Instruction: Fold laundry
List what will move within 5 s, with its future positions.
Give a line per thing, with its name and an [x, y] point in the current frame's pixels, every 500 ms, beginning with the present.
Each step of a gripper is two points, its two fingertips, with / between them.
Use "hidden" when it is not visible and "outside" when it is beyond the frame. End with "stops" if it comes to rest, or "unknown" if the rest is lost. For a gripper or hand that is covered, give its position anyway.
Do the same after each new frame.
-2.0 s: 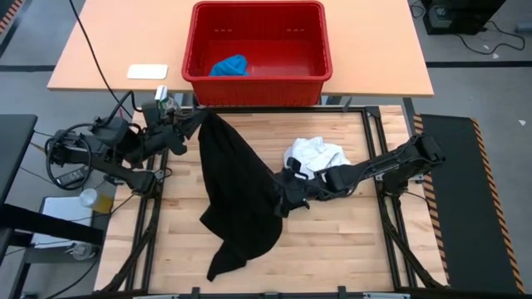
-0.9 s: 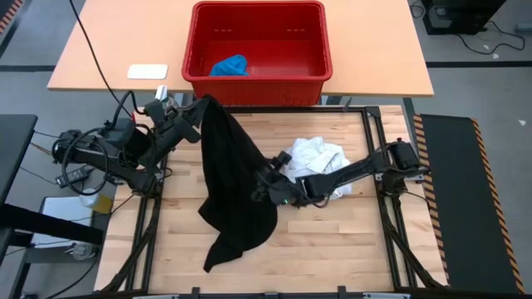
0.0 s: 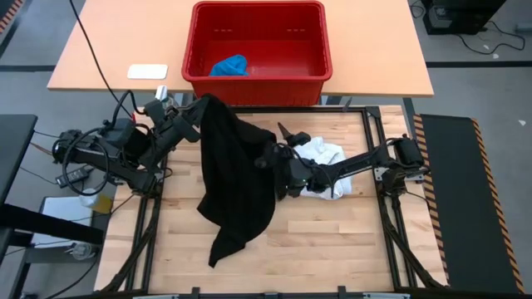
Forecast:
black t-shirt: [236, 177] [235, 179] [235, 181] [235, 183] [234, 183] [232, 181] [234, 179] [248, 180] [261, 182] [271, 176] [272, 165]
robot's left gripper: [207, 96]/[208, 96] [207, 101]/[207, 101] [206, 107]/[207, 107] [206, 109]/[206, 109] [199, 103]/[199, 103] [198, 102]/[198, 103] [185, 114]/[185, 114] [195, 140]/[195, 140] [215, 144]/[215, 144] [220, 143]/[220, 143] [209, 103]/[209, 103]
robot's right gripper: [266, 131]/[279, 122] [261, 145]/[269, 138] [255, 150]/[255, 150] [243, 169]/[252, 156] [246, 161]/[258, 149] [242, 152]/[244, 149] [269, 147]/[269, 147] [311, 135]/[311, 134] [320, 145]/[320, 144] [336, 130]/[336, 130] [342, 118]/[342, 118]

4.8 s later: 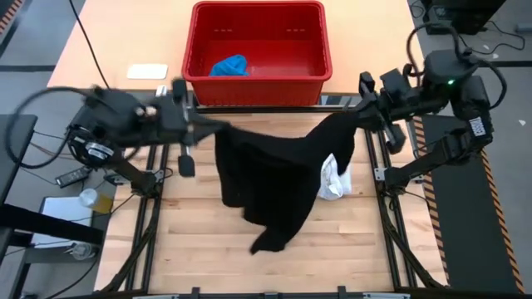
black t-shirt: [278, 173] [263, 154] [260, 84] [269, 129] [261, 162] [254, 195] [254, 204] [255, 199] stops
robot's left gripper: [228, 125]/[228, 125] [200, 70]/[201, 70] outside [198, 127]/[198, 127] [206, 240]/[206, 240] [199, 257]/[199, 257] [199, 191]/[199, 191] [189, 173]/[189, 174] [200, 168]/[206, 181] [213, 203]/[218, 214] [199, 219]/[201, 229]
robot's right gripper: [338, 123]/[338, 122] [327, 75]/[328, 75] outside [333, 119]/[333, 119] [363, 245]/[362, 244] [327, 215]/[327, 214] [307, 151]/[307, 150] [289, 139]/[290, 139] [301, 143]/[305, 135] [314, 158]/[319, 151] [322, 162]/[326, 155]

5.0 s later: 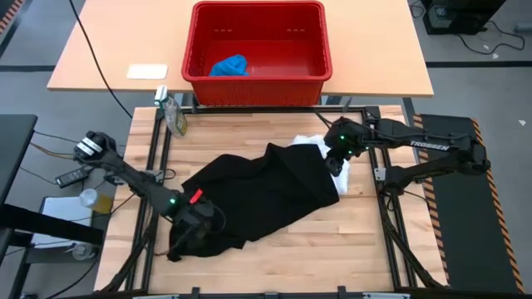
black t-shirt: [254, 199] [244, 208] [233, 216] [226, 223] [225, 217] [227, 206] [224, 204] [212, 208] stops
white collared shirt: [316, 166] [310, 169] [304, 173] [299, 175] [287, 159] [282, 141] [280, 138] [307, 157] [330, 185] [334, 190] [334, 189]
robot's left gripper: [199, 219]/[201, 229] [247, 193]/[252, 201] [232, 214]/[234, 223] [214, 216]/[216, 226] [222, 221]/[224, 231] [230, 210]/[235, 219] [234, 207]/[239, 215] [208, 208]/[210, 216] [224, 204]/[226, 212] [235, 201]/[237, 209] [236, 201]/[238, 209]
robot's right gripper: [322, 162]/[326, 155] [313, 161]/[317, 155] [314, 165]/[318, 159] [303, 181]/[305, 174] [289, 163]/[291, 156] [285, 124]/[290, 118] [283, 143]/[287, 137] [313, 164]/[316, 158] [342, 214]/[345, 208] [338, 186]/[342, 179] [319, 171]/[323, 165]

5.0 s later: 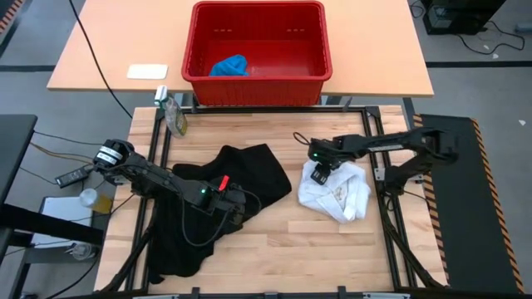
black t-shirt: [211, 205] [211, 205] [211, 205] [211, 205] [211, 205] [211, 205] [211, 205] [211, 205] [211, 205] [243, 194] [255, 191]
white collared shirt: [334, 189] [334, 189] [338, 195] [348, 214] [359, 240] [357, 248] stops
robot's left gripper: [236, 201]/[238, 209] [235, 202]/[238, 210] [236, 201]/[239, 209] [235, 201]/[237, 210] [237, 201]/[239, 209] [237, 191]/[239, 200] [216, 168]/[220, 175] [197, 172]/[205, 182] [208, 173]/[209, 176] [274, 164]/[274, 164] [274, 158]/[278, 166]
robot's right gripper: [319, 171]/[323, 165] [315, 161]/[319, 155] [305, 158]/[310, 154] [317, 196]/[321, 190] [333, 238]/[336, 231] [310, 215]/[313, 208] [294, 193]/[297, 186] [294, 193]/[297, 186] [294, 192]/[296, 184] [307, 170]/[310, 163] [310, 166]/[313, 159]

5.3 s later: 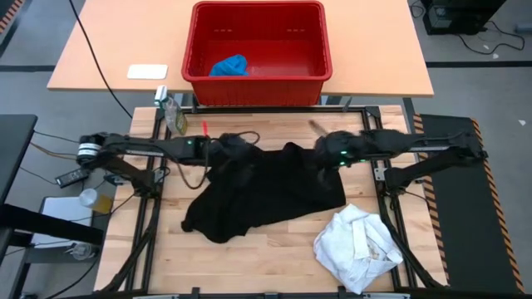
robot's left gripper: [249, 155]/[256, 167] [234, 161]/[238, 170] [239, 157]/[240, 165] [242, 166]/[241, 172] [239, 171]/[239, 172] [244, 180]/[244, 180] [249, 179]/[249, 179] [242, 172]/[243, 178] [224, 178]/[225, 186] [226, 189]/[226, 192] [214, 188]/[214, 188]
robot's right gripper: [306, 170]/[308, 162] [286, 163]/[288, 153] [279, 160]/[282, 151] [277, 157]/[281, 149] [283, 160]/[285, 151] [262, 174]/[262, 163] [251, 182]/[251, 171] [251, 181]/[251, 180] stops

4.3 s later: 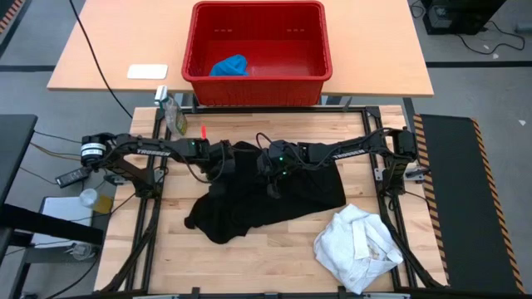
black t-shirt: [263, 189] [261, 189] [260, 189] [258, 190] [253, 194] [252, 195] [252, 195] [254, 182] [258, 159] [264, 115] [283, 93]
robot's left gripper: [228, 180]/[228, 187] [220, 191]/[220, 191] [202, 185]/[202, 185] [188, 197]/[188, 197] [179, 204]/[179, 205] [182, 201]/[182, 202] [183, 201]/[183, 201] [181, 198]/[181, 198] [188, 156]/[188, 157] [167, 94]/[167, 94] [151, 54]/[151, 54]
robot's right gripper: [252, 183]/[251, 182] [251, 183]/[251, 181] [263, 163]/[265, 154] [276, 154]/[277, 142] [279, 152]/[282, 140] [285, 153]/[287, 143] [288, 150]/[290, 144] [293, 144]/[293, 144] [308, 111]/[309, 111] [383, 68]/[383, 68] [437, 44]/[437, 43]

